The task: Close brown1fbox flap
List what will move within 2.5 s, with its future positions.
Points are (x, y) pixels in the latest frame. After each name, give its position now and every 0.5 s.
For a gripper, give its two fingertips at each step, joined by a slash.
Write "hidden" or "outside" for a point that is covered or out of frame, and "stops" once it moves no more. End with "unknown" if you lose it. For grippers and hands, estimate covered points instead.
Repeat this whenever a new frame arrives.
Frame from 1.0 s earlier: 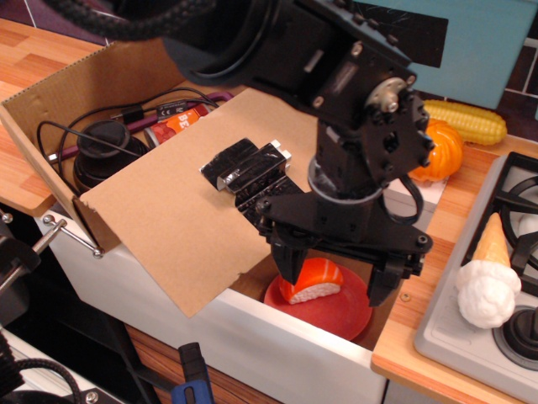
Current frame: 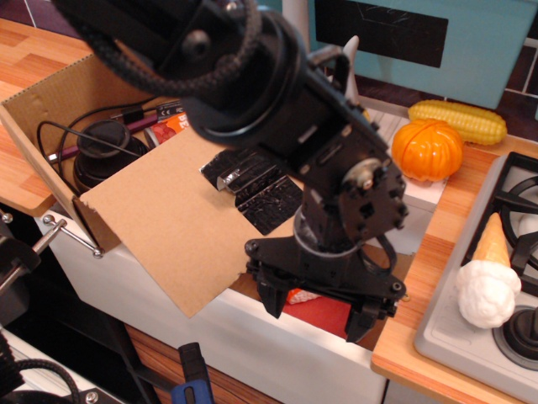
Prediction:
brown cardboard box flap: (224, 194) (224, 195) (221, 179) (215, 157) (204, 125) (150, 91)
black robot gripper: (275, 316)/(352, 341) (270, 320)/(342, 346) (260, 291)/(330, 326) (247, 247)/(315, 292) (227, 175)/(293, 228) (172, 87)/(233, 149)

